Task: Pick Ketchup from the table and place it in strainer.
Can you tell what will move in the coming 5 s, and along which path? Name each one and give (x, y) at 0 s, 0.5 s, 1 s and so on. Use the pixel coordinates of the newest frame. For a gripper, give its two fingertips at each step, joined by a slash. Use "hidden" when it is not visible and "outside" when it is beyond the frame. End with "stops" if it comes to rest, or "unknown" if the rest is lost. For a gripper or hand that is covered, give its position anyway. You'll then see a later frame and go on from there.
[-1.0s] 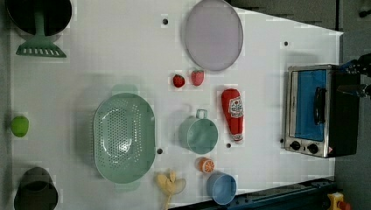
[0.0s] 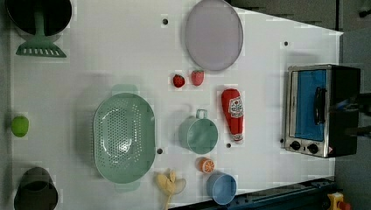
red ketchup bottle: (233, 113) (233, 113) (233, 113) (233, 113) (233, 113) (235, 109) (265, 106) (240, 111) (194, 118) (149, 125) (124, 129)
black robot gripper: (330, 108)/(344, 132) (291, 100)/(297, 120) (288, 95)/(295, 114) (267, 95)/(274, 113) (245, 100)/(252, 114) (242, 101)/(247, 110) (272, 98)/(278, 107) (248, 102)/(253, 112) (203, 109)/(208, 118) (158, 115)/(163, 125) (131, 117)/(141, 129)

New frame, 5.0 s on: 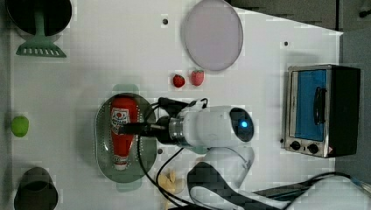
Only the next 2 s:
black robot gripper: (130, 117)/(140, 129) (219, 107)/(233, 133) (290, 101)/(307, 129) (321, 87)/(336, 114) (350, 82)/(361, 111)

